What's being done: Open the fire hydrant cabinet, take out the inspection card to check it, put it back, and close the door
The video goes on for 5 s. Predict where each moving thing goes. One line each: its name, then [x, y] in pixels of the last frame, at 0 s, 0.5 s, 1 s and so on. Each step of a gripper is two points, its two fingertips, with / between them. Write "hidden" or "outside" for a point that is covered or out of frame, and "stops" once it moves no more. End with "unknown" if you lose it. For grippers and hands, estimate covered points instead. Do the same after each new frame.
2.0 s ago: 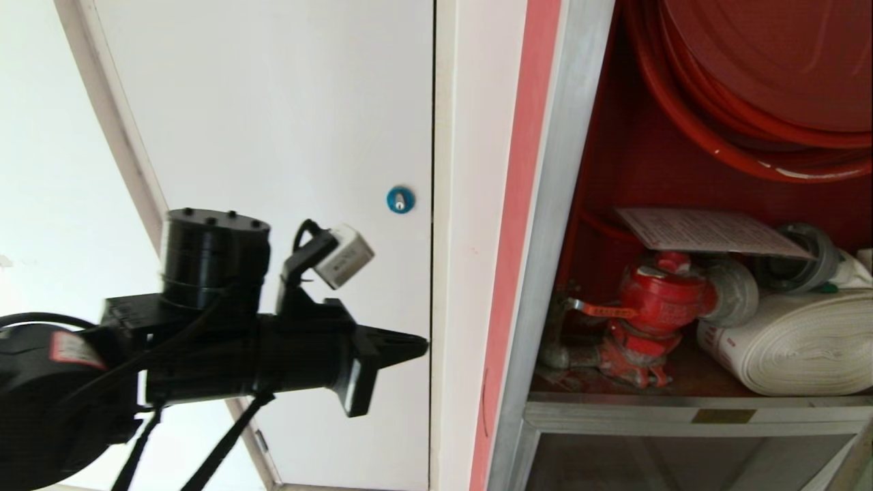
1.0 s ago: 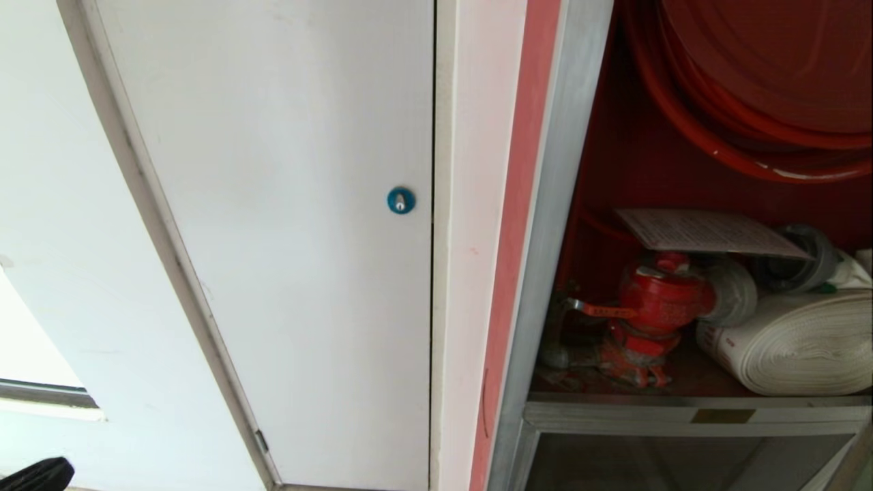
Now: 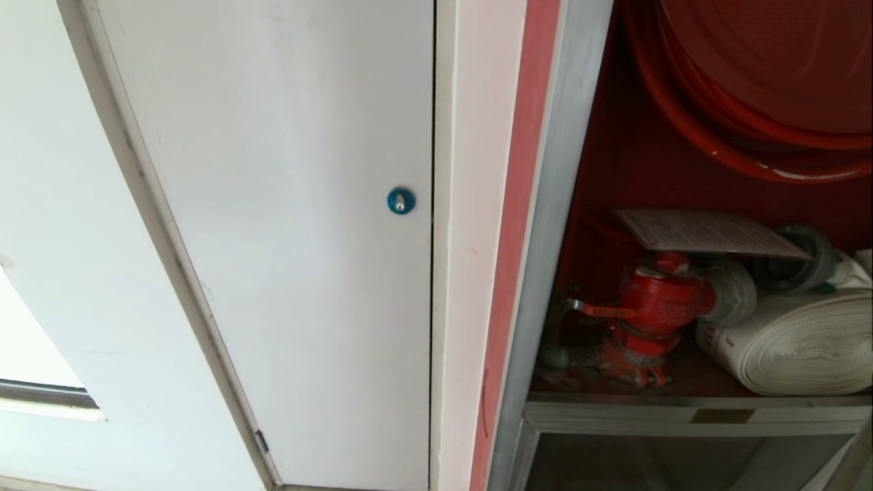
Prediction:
glass cabinet door with metal frame: hidden hidden hidden hidden [788, 273] [752, 215] [711, 172] [681, 151] [675, 147] stops
white inspection card: [712, 232] [712, 232] [712, 232] [689, 220] [657, 203] [627, 186] [605, 173] [586, 162] stops

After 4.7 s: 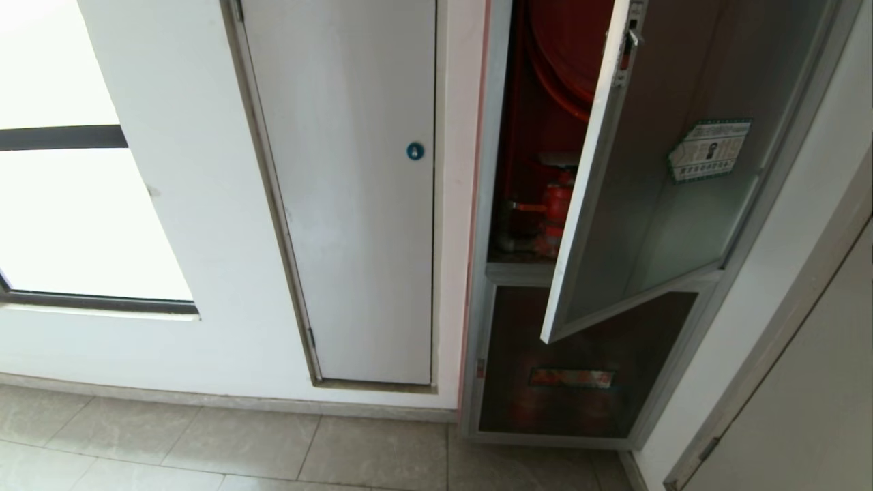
right gripper: outside outside outside outside [622, 236]/[625, 227] [545, 146]/[551, 141] [552, 127]/[560, 125] [559, 127]/[567, 126] [560, 128]/[568, 127] [566, 128]/[574, 128] [575, 127]/[583, 127]

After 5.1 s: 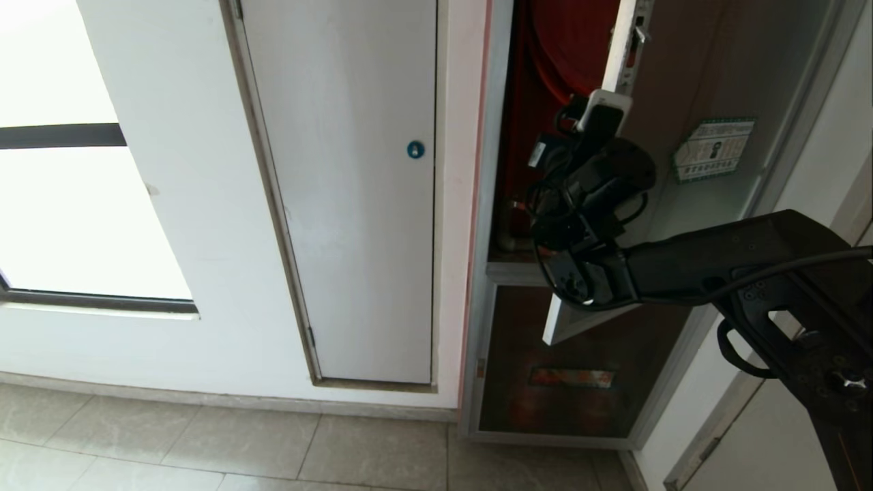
glass cabinet door with metal frame: [678, 149] [685, 152] [703, 163] [736, 181] [775, 202] [803, 223] [812, 229] [813, 222] stops
right gripper: [577, 127]/[585, 127] [593, 123]/[601, 123] [635, 118]/[644, 118] [703, 113]/[714, 114] [809, 108]/[820, 109] outside outside outside outside outside outside

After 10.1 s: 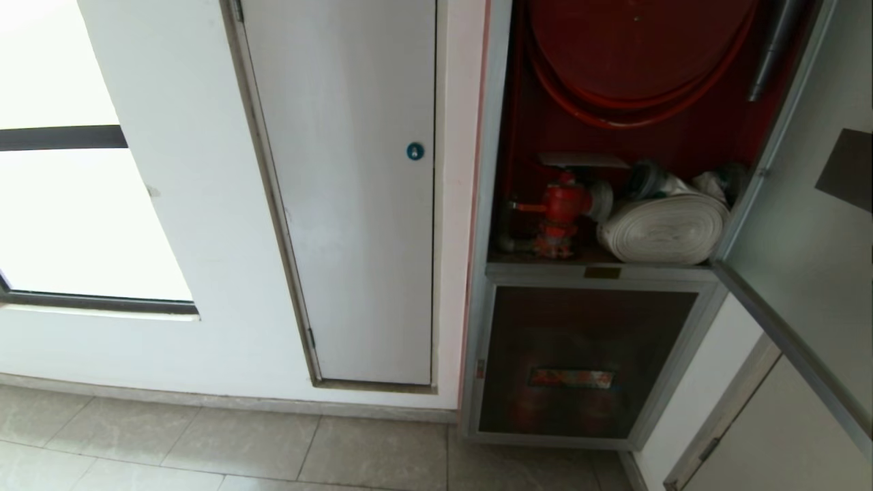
glass cabinet door with metal frame: [813, 215] [823, 235] [836, 268] [850, 312] hidden hidden hidden hidden hidden hidden hidden
white inspection card: [582, 160] [596, 166] [615, 177] [645, 194] [686, 216] [737, 244] [755, 254] stops

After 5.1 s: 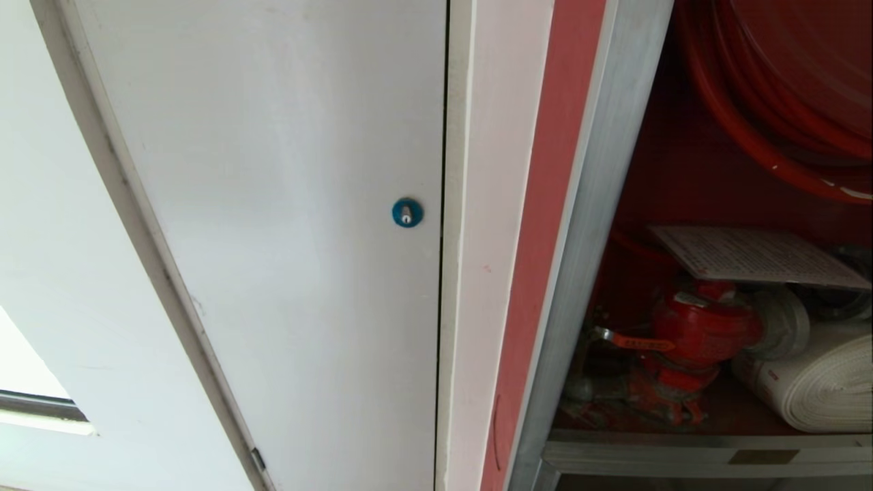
white inspection card: [757, 255] [757, 255] [757, 255] [757, 255] [757, 255] [760, 254] [765, 253] [770, 251] [777, 255] [783, 265] [783, 279]
right gripper: outside outside outside outside [846, 251]/[839, 297] [841, 254]/[835, 292] [833, 259]/[830, 283] [825, 264]/[824, 275] [846, 271]/[845, 277] [863, 276]/[862, 282] outside

